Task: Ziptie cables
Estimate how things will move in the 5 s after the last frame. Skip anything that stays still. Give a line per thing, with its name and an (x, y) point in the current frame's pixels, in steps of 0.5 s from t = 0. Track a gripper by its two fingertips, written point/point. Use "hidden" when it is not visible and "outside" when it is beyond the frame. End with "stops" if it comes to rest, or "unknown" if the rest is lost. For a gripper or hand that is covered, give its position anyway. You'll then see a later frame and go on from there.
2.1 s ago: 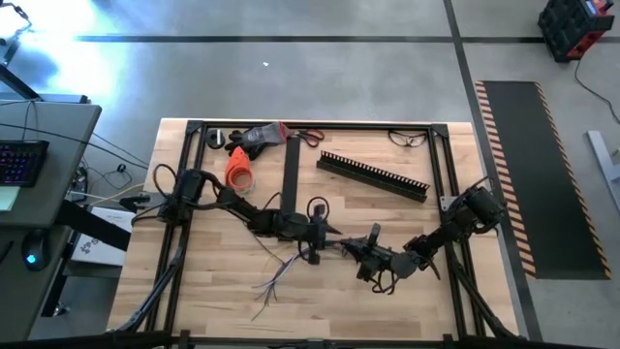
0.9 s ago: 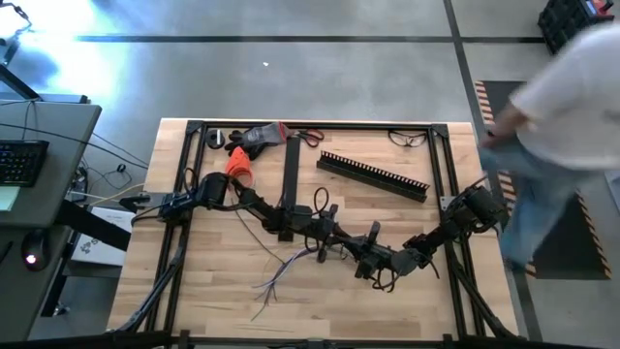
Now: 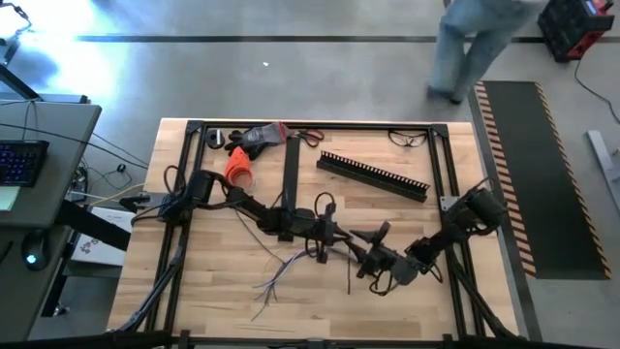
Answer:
black zip tie: (349, 266) (344, 271) (341, 271) (341, 271) (341, 270) (342, 264) (359, 256) (372, 258) (381, 262) (378, 266) (356, 290)
robot's left gripper: (353, 240)/(353, 240) (347, 244)/(347, 244) (346, 242)/(346, 242) (346, 240)/(346, 240) (346, 239)/(346, 239) (346, 238)/(346, 238) (345, 243)/(345, 243) (347, 248)/(347, 248) (346, 238)/(346, 238) (335, 250)/(335, 250) (318, 302)/(318, 302)
robot's right gripper: (345, 240)/(350, 231) (359, 251)/(367, 241) (345, 284)/(348, 273) (345, 291)/(342, 285) (340, 294)/(335, 289) (329, 291)/(328, 290) (340, 273)/(340, 273) (345, 264)/(345, 264) (342, 266)/(342, 266) (343, 273)/(343, 273) (324, 308)/(324, 308)

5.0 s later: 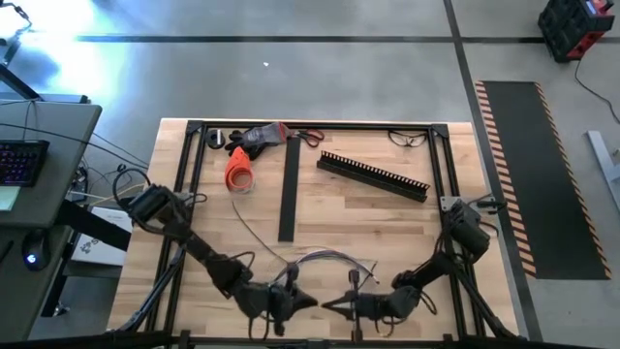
black zip tie: (356, 290) (362, 303) (362, 305) (361, 304) (359, 303) (359, 302) (356, 298) (347, 288) (342, 285) (354, 270) (353, 279)
robot's left gripper: (318, 302)/(318, 302) (316, 320)/(316, 320) (332, 319)/(328, 328) (335, 320)/(331, 330) (345, 322)/(342, 333) (344, 326)/(344, 326) (340, 316)/(340, 316) (331, 304)/(331, 304) (328, 299)/(328, 299) (339, 285)/(339, 285) (337, 301)/(337, 301)
robot's right gripper: (324, 308)/(324, 308) (336, 332)/(336, 332) (335, 328)/(335, 328) (334, 323)/(334, 323) (332, 324)/(332, 324) (332, 324)/(332, 324) (332, 323)/(331, 316) (347, 317)/(353, 299) (346, 317)/(353, 301) (347, 314)/(354, 298) (362, 289)/(369, 276)

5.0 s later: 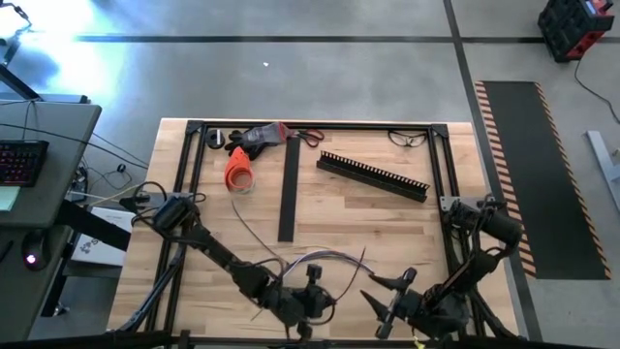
black zip tie: (353, 279) (346, 288) (337, 300) (338, 305) (343, 298) (324, 260) (321, 243) (332, 248) (342, 252) (340, 246) (339, 247)
bundle of purple and grey cables: (298, 260) (298, 260) (298, 260) (298, 260) (298, 260) (293, 251) (290, 249) (292, 252) (293, 251) (294, 254) (294, 256)
robot's left gripper: (337, 301)/(337, 301) (328, 305)/(328, 305) (311, 308)/(311, 308) (310, 309)/(310, 309) (310, 305)/(310, 305) (297, 262)/(297, 262) (302, 255)/(302, 255) (313, 265)/(313, 265) stops
robot's right gripper: (362, 289)/(369, 276) (353, 287)/(357, 276) (330, 273)/(335, 261) (352, 275)/(358, 263) (370, 278)/(375, 270) (351, 242)/(351, 242) (332, 232)/(332, 232) (350, 260)/(350, 260) (348, 252)/(348, 252) (352, 266)/(352, 266) (363, 260)/(363, 260)

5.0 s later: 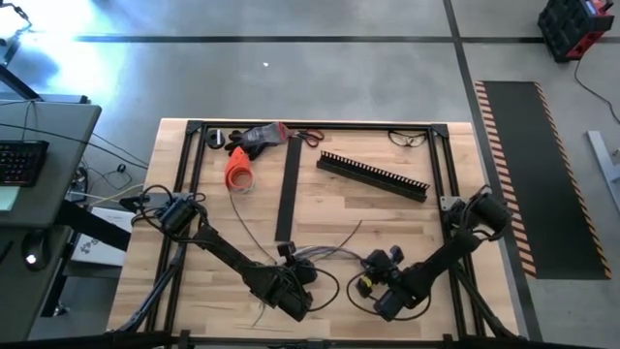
robot's left gripper: (311, 261)/(311, 261) (311, 263)/(311, 263) (311, 264)/(311, 264) (313, 265)/(313, 265) (317, 266)/(318, 266) (318, 263)/(320, 271) (309, 240)/(311, 246) (316, 237)/(317, 238) (317, 242)/(317, 242) (319, 255)/(319, 256) (311, 267)/(311, 268)
robot's right gripper: (363, 260)/(363, 260) (363, 257)/(374, 247) (360, 231)/(371, 224) (345, 225)/(352, 220) (335, 216)/(337, 215) (348, 220)/(354, 214) (368, 264)/(372, 260) (372, 275)/(373, 275) (374, 292)/(374, 292) (355, 292)/(355, 292) (345, 291)/(345, 291)

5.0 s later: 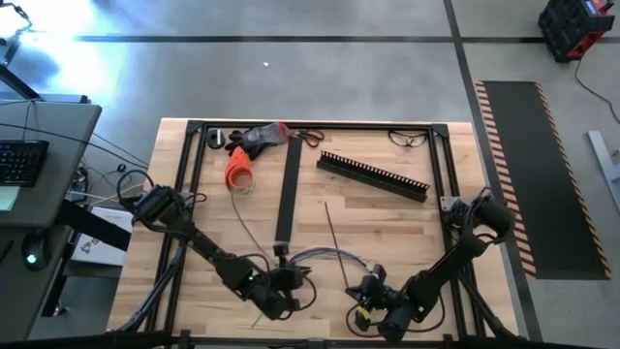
robot's left gripper: (311, 267)/(311, 268) (304, 261)/(306, 270) (305, 267)/(306, 277) (305, 276)/(305, 287) (305, 276)/(305, 286) (312, 270)/(312, 280) (316, 255)/(316, 265) (321, 224)/(323, 233) (314, 208)/(317, 216) (313, 222)/(317, 230) (313, 223)/(317, 232)
robot's right gripper: (345, 291)/(345, 291) (337, 283)/(339, 273) (337, 285)/(337, 274) (336, 286)/(337, 276) (335, 286)/(335, 275) (328, 273)/(329, 263) (328, 257)/(330, 247) (334, 242)/(335, 232) (342, 249)/(339, 239) (357, 286)/(349, 282) (347, 281)/(339, 279)

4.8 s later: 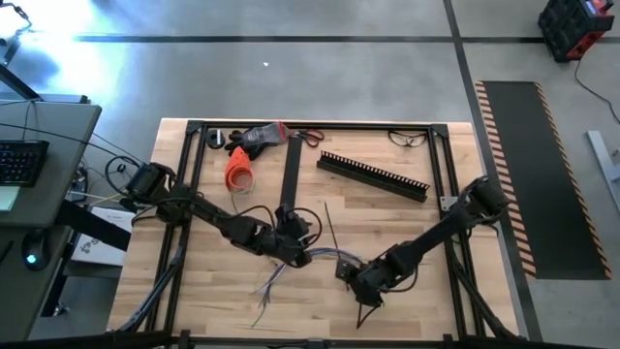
robot's left gripper: (313, 225)/(316, 233) (313, 223)/(317, 231) (315, 223)/(320, 232) (315, 225)/(319, 233) (315, 227)/(319, 236) (339, 255)/(340, 265) (342, 256)/(343, 267) (344, 253)/(345, 264) (345, 255)/(345, 267) stops
robot's right gripper: (351, 282)/(343, 279) (345, 280)/(337, 276) (340, 283)/(335, 280) (330, 282)/(330, 282) (333, 265)/(333, 265) (350, 257)/(350, 257) (347, 257)/(347, 257) (346, 258)/(346, 258) stops

